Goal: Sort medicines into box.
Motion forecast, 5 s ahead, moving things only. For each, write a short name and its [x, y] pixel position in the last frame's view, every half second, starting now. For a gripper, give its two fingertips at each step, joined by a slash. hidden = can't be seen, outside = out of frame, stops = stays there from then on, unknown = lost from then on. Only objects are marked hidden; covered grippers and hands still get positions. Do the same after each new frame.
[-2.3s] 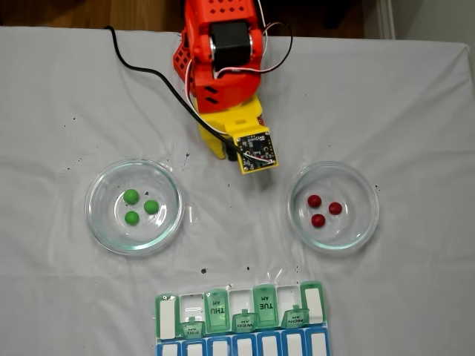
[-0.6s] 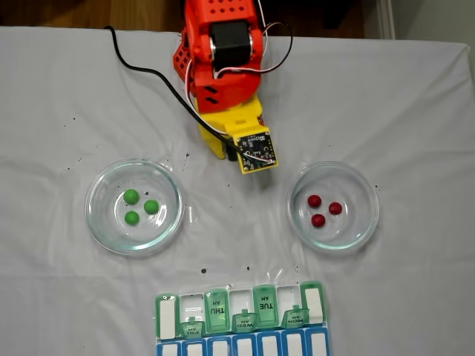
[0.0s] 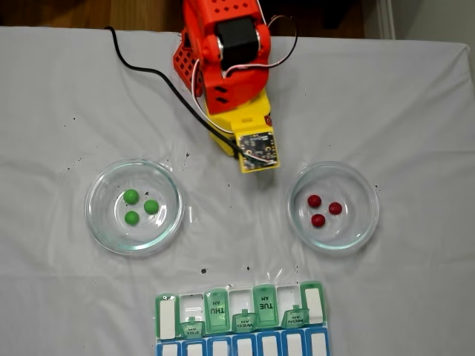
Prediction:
gripper: [226, 142]/[227, 142] [272, 177]/[273, 177] [304, 196]/[304, 196] [335, 202]/[335, 202] [330, 196]/[331, 197] [328, 194]/[340, 205] [327, 190]/[341, 203] [327, 196]/[342, 210] [327, 198]/[342, 213] [323, 199]/[339, 215] [323, 196]/[338, 212]

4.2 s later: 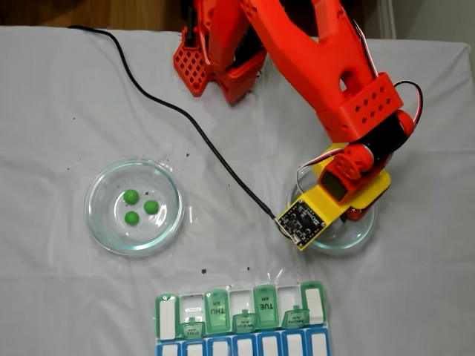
red round pill: hidden hidden hidden hidden hidden hidden hidden [301, 203] [322, 186] stops
clear glass bowl: [331, 209] [331, 209] [331, 209] [331, 209] [331, 209] [331, 209] [332, 208] [332, 206] [335, 203] stops
gripper: [326, 200]/[342, 215] [325, 197]/[341, 214] [325, 197]/[340, 214] [327, 195]/[338, 206] [327, 197]/[338, 207] [322, 192]/[335, 203] [323, 182]/[334, 192] [323, 174]/[332, 184] [330, 166]/[340, 176] [330, 166]/[335, 172] [334, 172]/[340, 177]

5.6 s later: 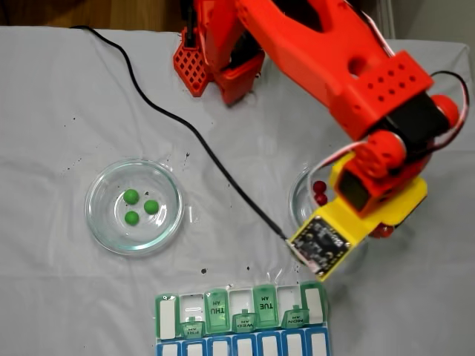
gripper: [348, 225]/[356, 232] [308, 279]/[315, 287] [281, 281]/[286, 289] [287, 298]/[293, 306] [286, 299]/[292, 307] [287, 294]/[304, 317] [284, 267]/[285, 268] [321, 213]/[321, 213] [315, 187]/[315, 187] [324, 184]/[329, 187] [322, 176]/[342, 182]

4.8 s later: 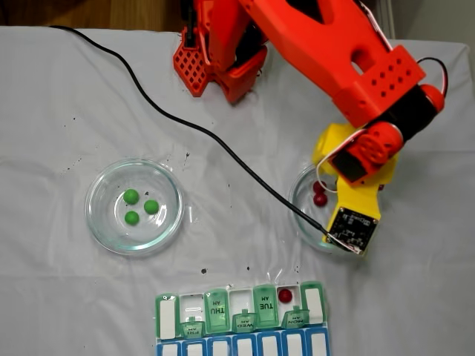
gripper: [324, 176]/[340, 181] [317, 185]/[340, 191] [308, 184]/[338, 192] [303, 176]/[329, 184] [302, 170]/[327, 179] [301, 163]/[323, 172] [301, 159]/[307, 162] [312, 167]/[319, 171] [325, 199]/[333, 204] [274, 252]/[280, 260] [236, 281]/[240, 290]

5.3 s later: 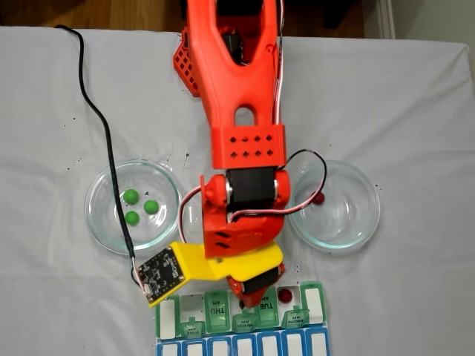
gripper: [241, 291]/[245, 300] [244, 305]/[248, 313] [241, 308]/[249, 324] [238, 301]/[247, 316] [307, 244]/[307, 244] [321, 200]/[321, 200] [306, 197]/[322, 203] [300, 185]/[319, 193] [301, 185]/[323, 194] [297, 184]/[317, 193] [298, 184]/[317, 191]

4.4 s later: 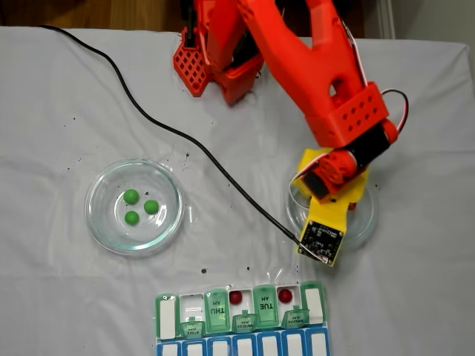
gripper: [299, 186]/[321, 195] [297, 185]/[317, 192] [299, 182]/[312, 187] [301, 182]/[308, 184] [308, 226]/[317, 232] [212, 284]/[218, 292] [190, 299]/[194, 307] [185, 319]/[190, 327] [186, 315]/[198, 336] [183, 296]/[184, 297] [143, 236]/[143, 236]

